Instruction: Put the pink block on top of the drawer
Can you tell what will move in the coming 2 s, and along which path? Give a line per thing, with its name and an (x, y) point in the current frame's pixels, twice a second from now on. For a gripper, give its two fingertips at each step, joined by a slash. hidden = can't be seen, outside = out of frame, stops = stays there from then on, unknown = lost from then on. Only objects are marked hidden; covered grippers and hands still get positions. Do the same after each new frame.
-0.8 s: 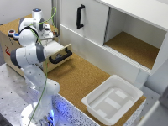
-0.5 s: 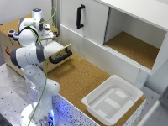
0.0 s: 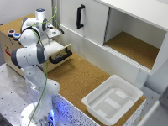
gripper: (49, 41)/(41, 44) (47, 44)/(39, 47) (48, 46)/(40, 50) (49, 47)/(41, 50) (47, 47)/(44, 48)

